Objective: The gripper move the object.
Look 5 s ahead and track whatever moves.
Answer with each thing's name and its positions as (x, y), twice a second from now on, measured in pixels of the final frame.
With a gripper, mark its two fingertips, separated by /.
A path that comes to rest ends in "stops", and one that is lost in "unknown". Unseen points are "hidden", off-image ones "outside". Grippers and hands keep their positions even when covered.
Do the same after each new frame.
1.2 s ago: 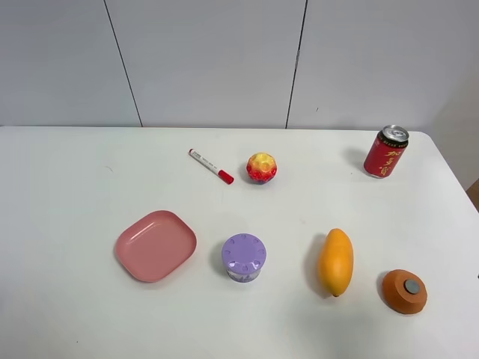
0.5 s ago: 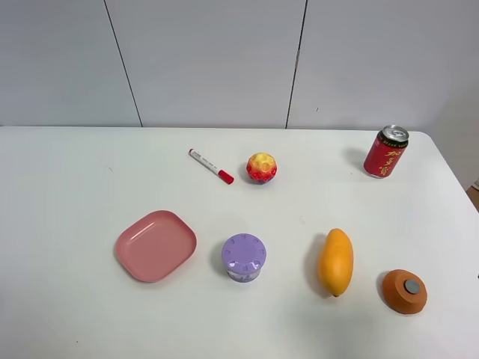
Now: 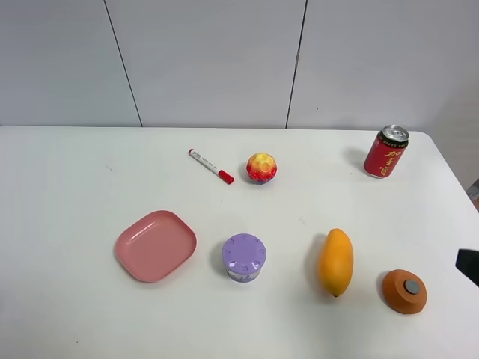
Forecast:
red and yellow ball: (261, 168) (261, 168) (261, 168) (261, 168) (261, 168) (261, 168) (262, 168) (262, 164) (238, 158) (183, 172) (153, 208)
black robot gripper: (456, 266)/(478, 286) (394, 143)/(444, 156) (306, 116)/(360, 111) (258, 144)/(303, 136) (243, 172)/(284, 163) (243, 176)/(284, 167) (244, 175)/(283, 166) (246, 173)/(280, 165) (225, 172)/(253, 163) (168, 189)/(199, 174) (138, 226)/(171, 207)

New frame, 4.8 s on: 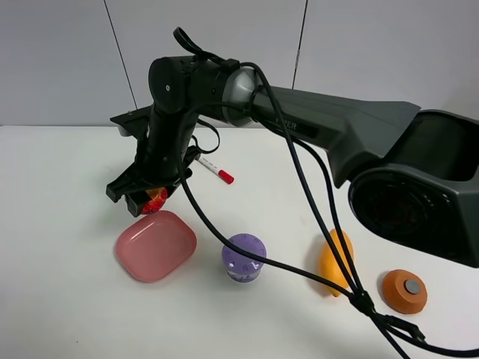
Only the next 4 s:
red and yellow ball: (151, 198) (156, 223) (162, 234) (177, 240) (179, 236) stops
black robot gripper: (135, 216)/(168, 197) (142, 242)/(175, 220) (145, 249)/(182, 226) (158, 221)/(199, 196) (199, 78)/(251, 64) (339, 52)/(402, 44) outside outside outside

